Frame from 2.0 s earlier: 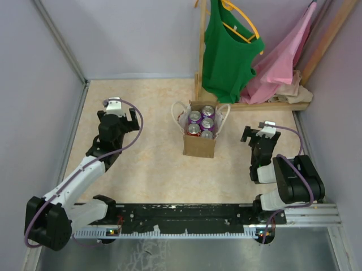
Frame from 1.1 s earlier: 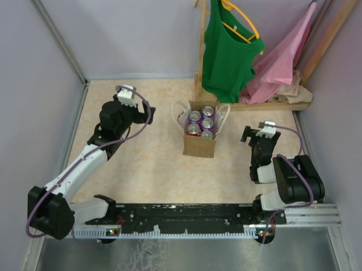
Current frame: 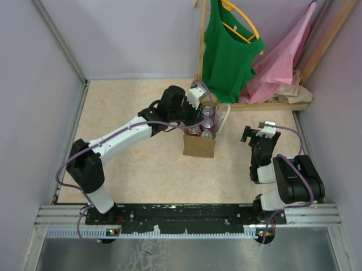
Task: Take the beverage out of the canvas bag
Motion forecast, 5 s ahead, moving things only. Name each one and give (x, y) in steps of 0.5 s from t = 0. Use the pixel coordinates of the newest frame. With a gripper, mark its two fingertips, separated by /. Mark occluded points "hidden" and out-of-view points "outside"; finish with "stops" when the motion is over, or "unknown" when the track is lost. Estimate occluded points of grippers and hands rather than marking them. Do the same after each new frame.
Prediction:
robot's left gripper: (202, 118)/(205, 121) (195, 125)/(196, 125) (187, 132)/(193, 137) (181, 133)/(196, 142) (183, 119)/(198, 130) (186, 117)/(200, 128) (183, 122)/(197, 134) (185, 124)/(198, 135) (189, 125)/(199, 135) stops

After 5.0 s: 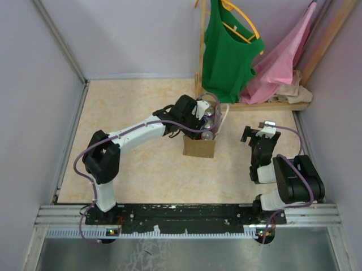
red cola can: (193, 133) hidden hidden hidden (192, 117) hidden hidden (143, 110) (149, 123) (156, 131) (158, 133)
robot's left gripper: (189, 126)/(198, 134) (187, 128)/(197, 137) (187, 129)/(196, 137) (184, 127)/(194, 135) (185, 113)/(196, 122) (183, 95)/(195, 104) (131, 70)/(147, 74) (130, 104)/(144, 105) (138, 119)/(151, 120) (149, 126)/(161, 129) (151, 128)/(163, 131)

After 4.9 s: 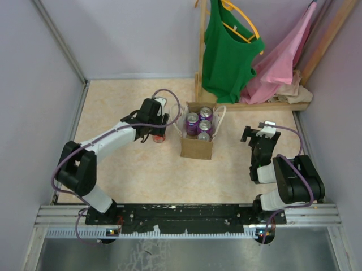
robot's left gripper: (151, 127)/(163, 131) (146, 125)/(164, 130) (143, 108)/(161, 113) (179, 103)/(193, 113) (196, 114)/(209, 125) (195, 127)/(211, 137) (195, 132)/(211, 141) (195, 133)/(211, 142) (196, 134)/(211, 143) (198, 137)/(209, 143) (196, 140)/(207, 147)

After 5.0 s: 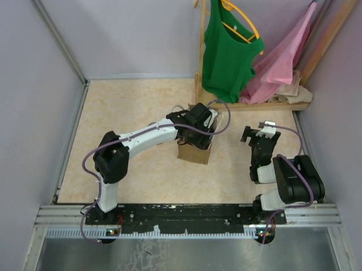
red cola can: hidden (197, 134) (193, 125) (187, 109) (152, 83) (128, 122) (127, 138) (127, 133) stops
robot's left gripper: (195, 140)/(206, 147) (198, 129)/(208, 138) (195, 111)/(206, 121) (185, 96)/(197, 105) (147, 70)/(162, 75) (122, 112)/(137, 114) (119, 131)/(133, 130) (118, 128)/(131, 125) (120, 129)/(133, 127) (117, 126)/(134, 123) (134, 98)/(153, 102)

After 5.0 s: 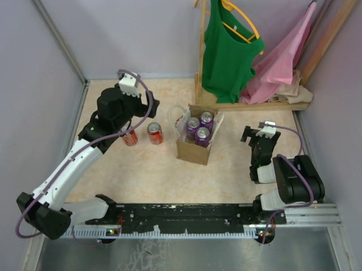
robot's left gripper: (138, 96)/(157, 101) (188, 110)/(203, 122) (194, 124)/(208, 134) (197, 128)/(209, 138) (197, 134)/(207, 141) (199, 133)/(208, 140) (197, 134)/(206, 141) (202, 118)/(202, 118) (197, 122)/(208, 129) (194, 126)/(206, 134) (199, 137)/(209, 145)

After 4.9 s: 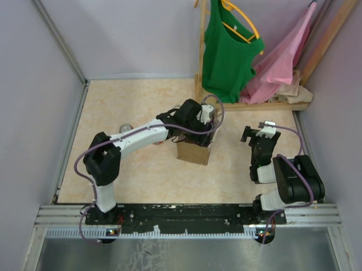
purple soda can: (201, 141) hidden hidden hidden (194, 138) (194, 145) (195, 145) (195, 145) (195, 145) (195, 145) (194, 142)
robot's left gripper: (199, 136)/(209, 144) (198, 138)/(210, 146) (197, 145)/(207, 152) (197, 146)/(206, 153) (200, 129)/(210, 136) (199, 131)/(209, 139) (199, 133)/(209, 141) (201, 134)/(210, 141) (201, 134)/(210, 142) (201, 132)/(213, 142) (201, 130)/(214, 140)

